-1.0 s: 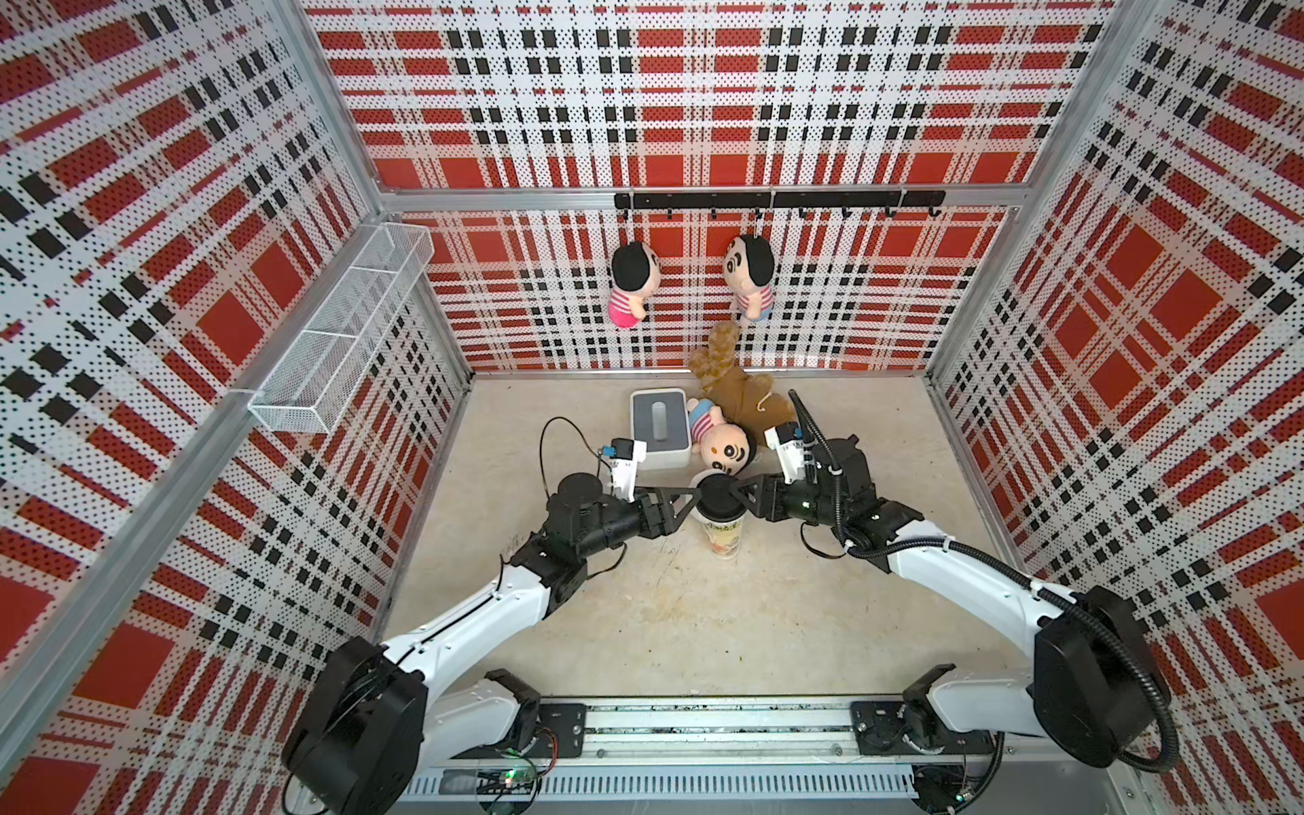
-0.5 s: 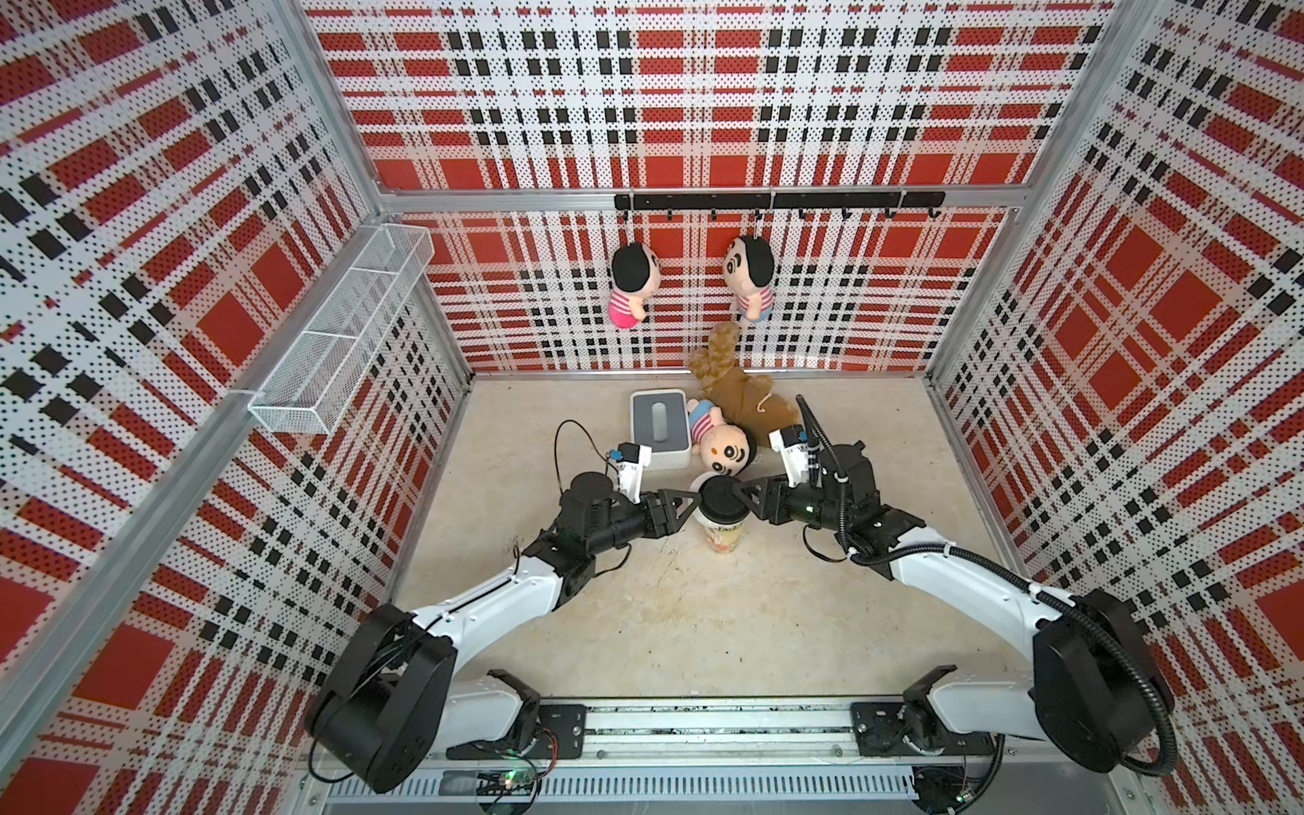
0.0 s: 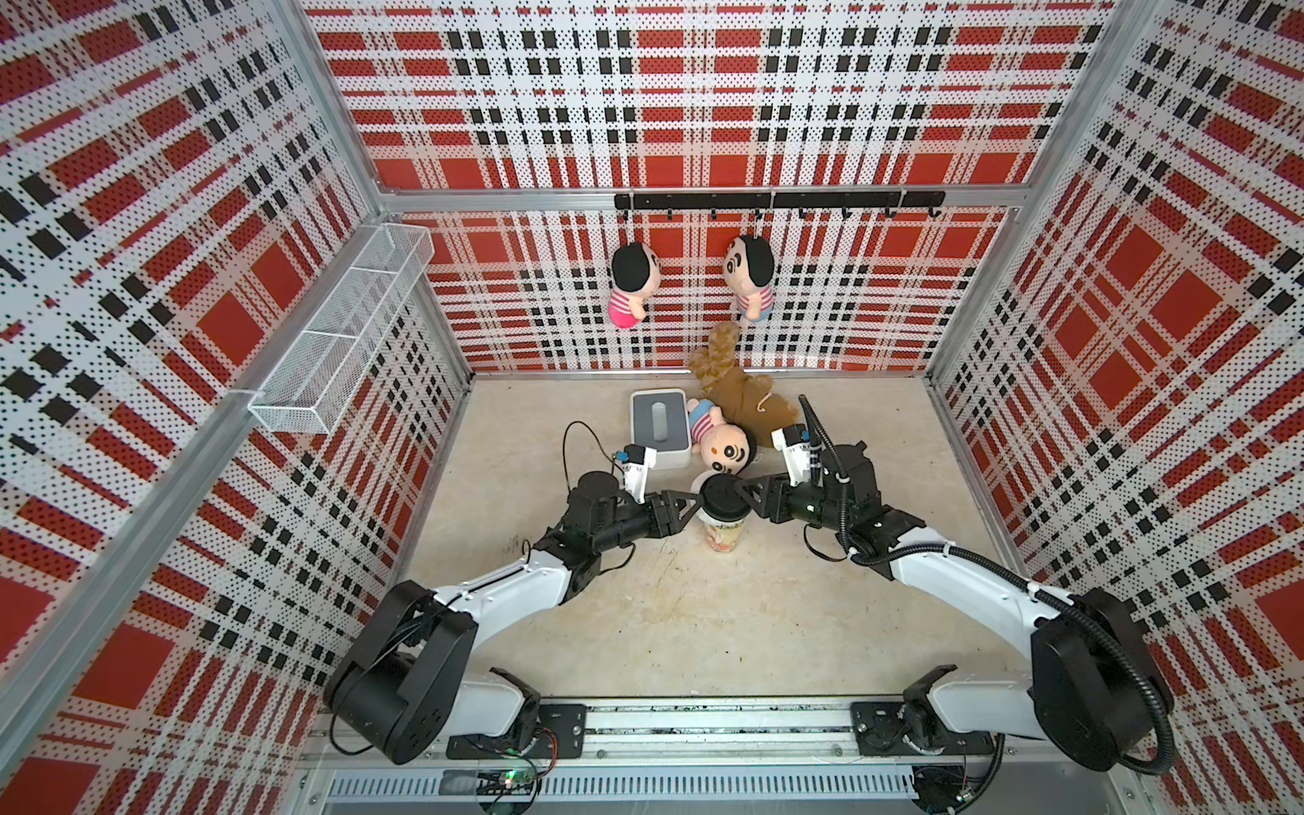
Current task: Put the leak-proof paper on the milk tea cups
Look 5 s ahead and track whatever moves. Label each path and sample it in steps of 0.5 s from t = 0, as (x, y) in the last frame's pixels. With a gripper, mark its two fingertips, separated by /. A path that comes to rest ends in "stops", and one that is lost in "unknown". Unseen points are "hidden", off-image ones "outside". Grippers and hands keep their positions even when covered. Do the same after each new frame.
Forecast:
robot's left gripper: (685, 501)/(702, 500) (679, 525)/(694, 523) (668, 534)/(687, 531) (688, 489)/(707, 488) (691, 491)/(707, 490) (692, 500)/(706, 497) (693, 496)/(704, 494) (697, 492)/(707, 491) stops

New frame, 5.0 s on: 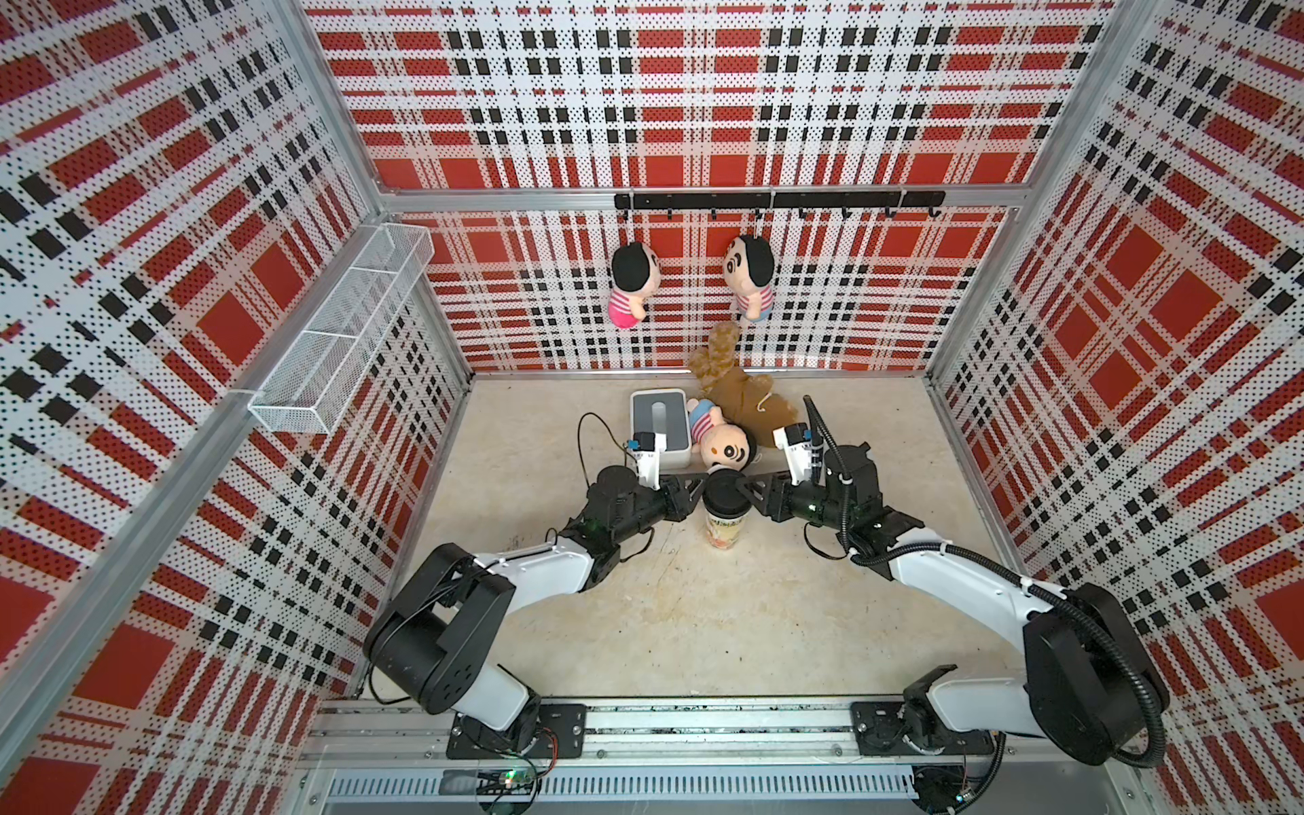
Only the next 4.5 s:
robot's left gripper: (700, 488)/(710, 488) (689, 481)/(709, 477) (692, 476)/(715, 471) (682, 468)/(706, 463) (681, 475)/(704, 470) (559, 465)/(602, 449) (480, 532)/(527, 509) (485, 482)/(536, 469) (502, 483)/(553, 475) (500, 476)/(551, 466)
robot's right gripper: (736, 489)/(748, 486) (734, 486)/(748, 482) (731, 484)/(752, 479) (731, 483)/(756, 477) (730, 474)/(757, 468) (808, 455)/(859, 456) (861, 503)/(915, 512) (860, 480)/(912, 487) (858, 472)/(910, 477) (858, 471)/(910, 476)

